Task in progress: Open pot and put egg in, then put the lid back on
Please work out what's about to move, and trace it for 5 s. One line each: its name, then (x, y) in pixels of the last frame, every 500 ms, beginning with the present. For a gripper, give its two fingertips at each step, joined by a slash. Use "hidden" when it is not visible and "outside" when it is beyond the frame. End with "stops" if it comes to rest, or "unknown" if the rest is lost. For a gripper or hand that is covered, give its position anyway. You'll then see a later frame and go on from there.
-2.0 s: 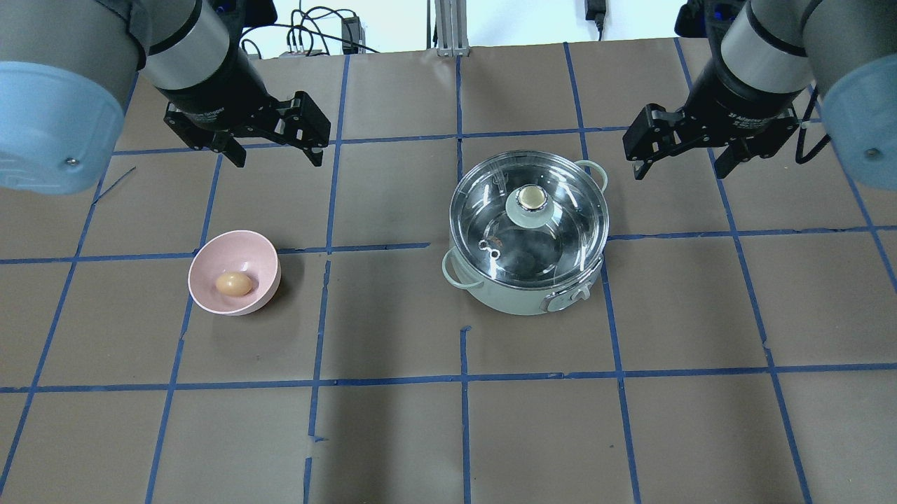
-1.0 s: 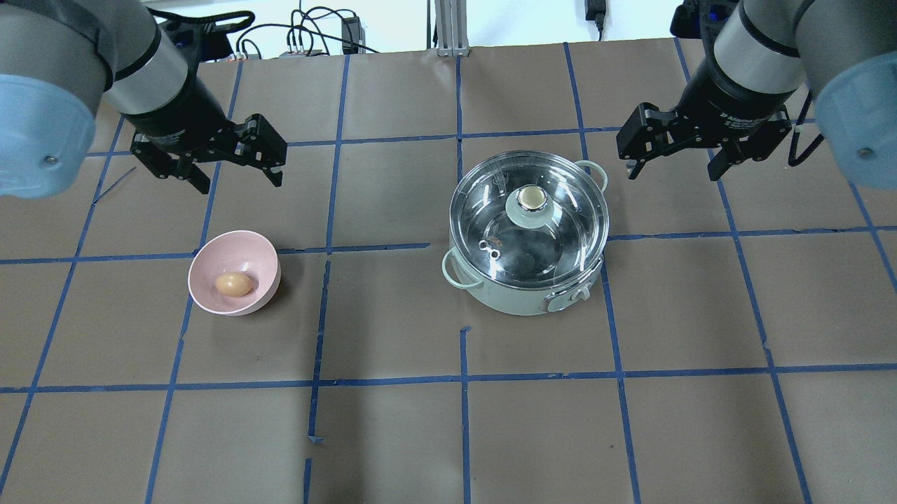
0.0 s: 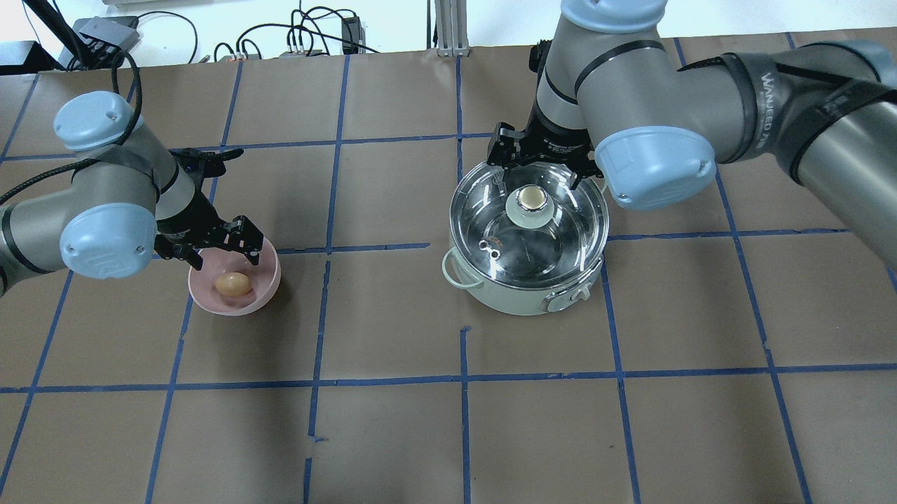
brown egg: (234, 284) (235, 284) (236, 284) (237, 284) (244, 286) (247, 286) (248, 286) (241, 268) (250, 225) (324, 183) (475, 178)
glass pot lid with knob: (530, 218) (529, 218) (528, 218) (527, 218) (567, 202) (663, 184) (717, 180) (729, 183) stops
robot's left gripper: (199, 266)/(251, 261) (213, 280)/(262, 275) (218, 286)/(266, 280) (219, 287)/(268, 279) (224, 289)/(267, 282) (234, 292)/(265, 286) (235, 291)/(264, 286) (228, 277)/(258, 272) (218, 229)/(252, 225) (306, 173)/(341, 174) (457, 170)/(491, 175)
robot's right gripper: (508, 175)/(569, 184) (506, 195)/(564, 203) (506, 197)/(557, 205) (511, 196)/(543, 200) (537, 172)/(570, 176) (671, 154)/(709, 154) (712, 158)/(751, 158) stops

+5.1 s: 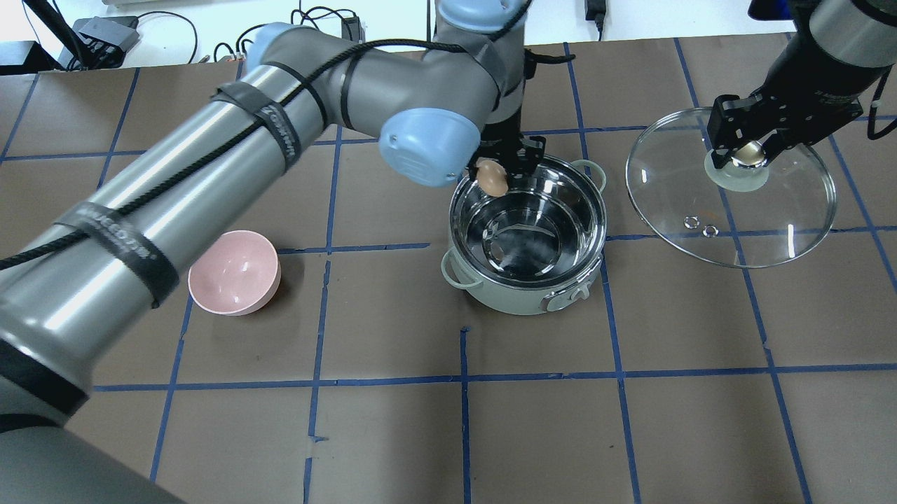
brown egg: (491, 178) (499, 200) (507, 223) (495, 240) (481, 248) stops
glass pot lid with knob: (732, 188) (731, 189) (730, 190) (717, 193) (613, 210) (562, 210) (525, 210) (521, 213) (531, 216) stops
robot's left gripper: (467, 175)/(501, 180) (496, 223)/(527, 228) (477, 198)/(528, 208) (328, 160)/(401, 168) (233, 165)/(308, 162) (224, 168)/(299, 164) stops
robot's right gripper: (716, 162)/(755, 162) (715, 165)/(754, 164) (715, 166)/(754, 165) (702, 168)/(741, 169) (595, 184)/(633, 186) (533, 187)/(568, 187) (505, 191)/(538, 190) (506, 197)/(537, 193) (516, 202)/(547, 197) stops

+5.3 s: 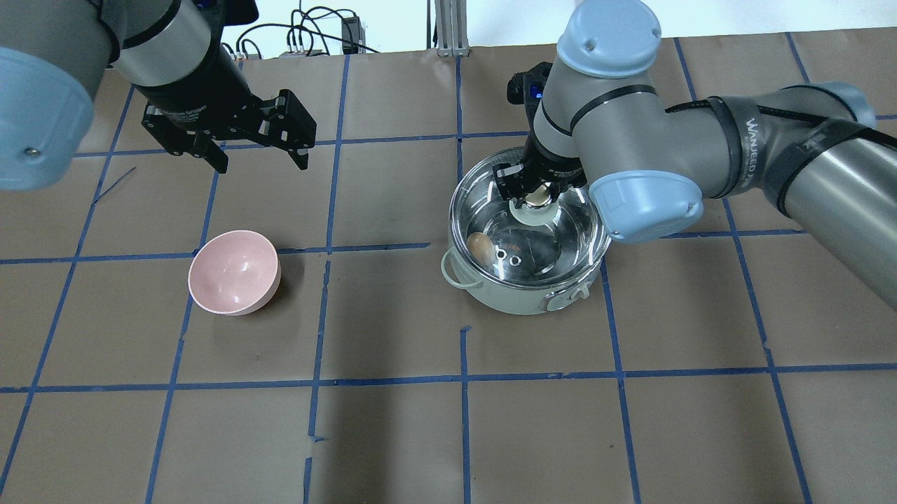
robot's right gripper: (517, 201)/(548, 197) (517, 201)/(547, 197) (516, 201)/(547, 197) (516, 200)/(547, 196) (514, 201)/(545, 197) (514, 201)/(544, 197) (513, 201)/(544, 197) (510, 200)/(548, 195) (508, 192)/(559, 185) (570, 161)/(635, 155) (639, 164)/(713, 159)

